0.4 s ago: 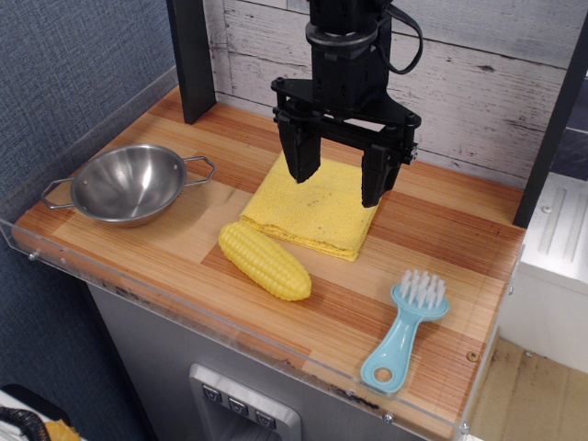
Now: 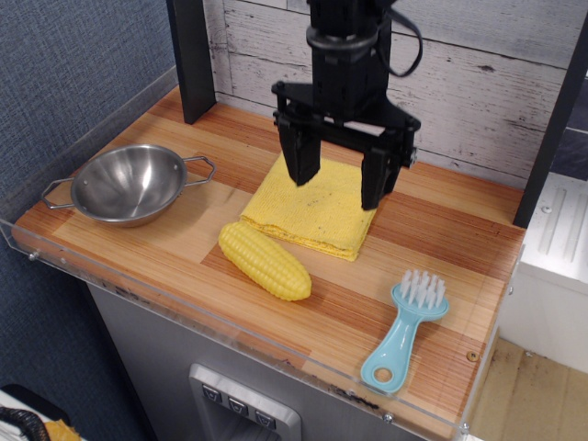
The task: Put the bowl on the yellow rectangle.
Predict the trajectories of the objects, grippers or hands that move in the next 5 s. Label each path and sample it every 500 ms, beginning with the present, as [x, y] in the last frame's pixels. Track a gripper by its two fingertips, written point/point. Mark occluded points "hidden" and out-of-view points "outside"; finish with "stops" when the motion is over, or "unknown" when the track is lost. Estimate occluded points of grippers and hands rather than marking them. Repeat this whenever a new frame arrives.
yellow toy corn cob: [265, 261] [274, 253] [284, 246] [291, 240] stops
black robot gripper: [303, 184]/[369, 209] [283, 215]/[347, 237] [262, 245]/[325, 266] [248, 263]/[310, 281] [264, 225]/[328, 244] [283, 209]/[348, 227] [254, 180]/[316, 197] [201, 164]/[261, 181] [177, 177]/[235, 199] [173, 200]/[226, 223] [164, 198]/[216, 221]

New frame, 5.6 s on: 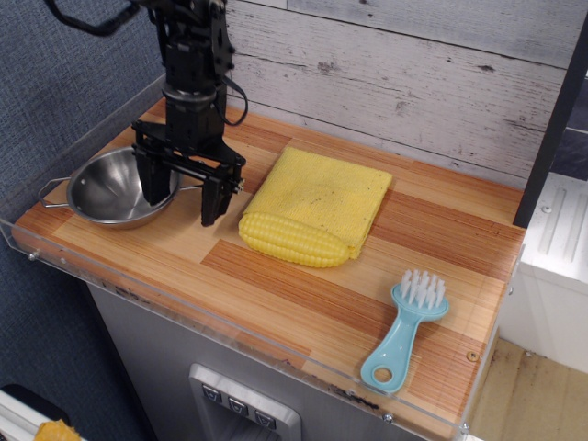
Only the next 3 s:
steel bowl with two handles: [123, 187] [129, 184] [166, 177] [240, 163] [271, 163] [290, 169] [297, 174]
black robot gripper: [156, 204]/[208, 225] [160, 202]/[201, 223] [191, 166]/[218, 179] [250, 127]/[265, 134] [299, 143]/[319, 156] [318, 140]/[356, 167] [283, 108]/[340, 140]

